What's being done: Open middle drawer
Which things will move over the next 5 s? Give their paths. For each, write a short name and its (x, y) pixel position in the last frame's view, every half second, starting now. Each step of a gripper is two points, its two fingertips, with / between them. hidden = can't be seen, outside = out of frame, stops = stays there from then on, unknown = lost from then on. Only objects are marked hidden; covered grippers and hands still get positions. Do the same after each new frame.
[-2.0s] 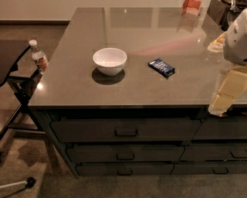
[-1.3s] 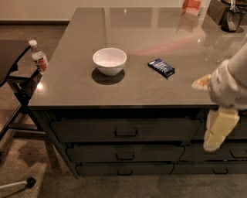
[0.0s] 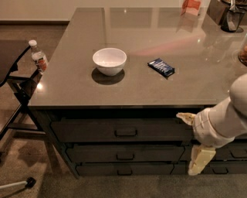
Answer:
robot gripper: (178, 115)/(191, 173) (176, 123)/(188, 178) (175, 131)/(184, 183) (171, 138)/(179, 189) (162, 145)/(170, 194) (158, 145)/(163, 192) (156, 144)/(159, 188) (155, 142)/(157, 184) (152, 143)/(154, 183) (154, 142)/(155, 180) (156, 142)/(154, 174)

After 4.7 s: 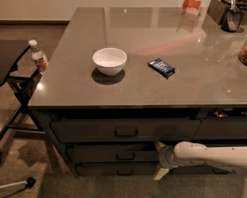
robot gripper: (155, 142)/(155, 179) (156, 142)/(154, 173) (155, 142)/(153, 171) (153, 142)/(151, 161) (153, 143)/(151, 154) (153, 143)/(152, 154) (153, 143)/(152, 154) (153, 143)/(152, 154) (153, 143)/(151, 155) (160, 143)/(159, 175) (169, 145)/(166, 187)

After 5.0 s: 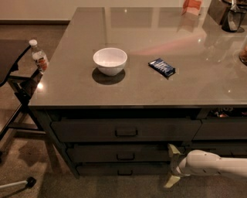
robot gripper: (169, 145)/(166, 187) (166, 144)/(164, 186) (159, 143)/(158, 183) (158, 142)/(156, 179) (152, 142)/(151, 176) (151, 142)/(149, 175) (150, 142)/(148, 171) (148, 143)/(146, 162) (148, 143)/(146, 156) (149, 143)/(147, 155) (150, 143)/(148, 154)

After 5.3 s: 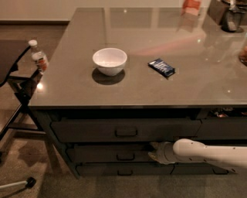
robot gripper: (150, 143)/(149, 154) (150, 143)/(149, 153) (150, 143)/(149, 153) (151, 143)/(149, 166) (154, 142)/(151, 178) (154, 143)/(149, 174) (152, 143)/(148, 165) (152, 143)/(149, 158) (152, 143)/(149, 155) stops

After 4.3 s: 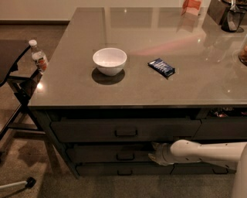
robot gripper: (152, 143)/(149, 155) (151, 143)/(149, 155) (151, 143)/(149, 155) (151, 143)/(149, 155) (152, 143)/(149, 155) (152, 143)/(149, 155) (152, 143)/(150, 155) (152, 143)/(150, 155) (152, 143)/(149, 155) (153, 143)/(149, 160) (154, 142)/(151, 176)

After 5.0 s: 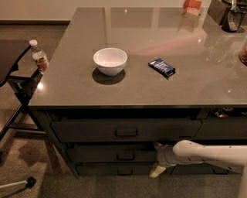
robot gripper: (154, 142)/(151, 176) (155, 142)/(150, 173) (154, 142)/(149, 166) (154, 142)/(150, 158) (154, 142)/(150, 155) (154, 142)/(150, 155) (154, 142)/(149, 155) (154, 142)/(150, 155) (155, 142)/(150, 162) (156, 142)/(150, 173) (156, 143)/(150, 177)

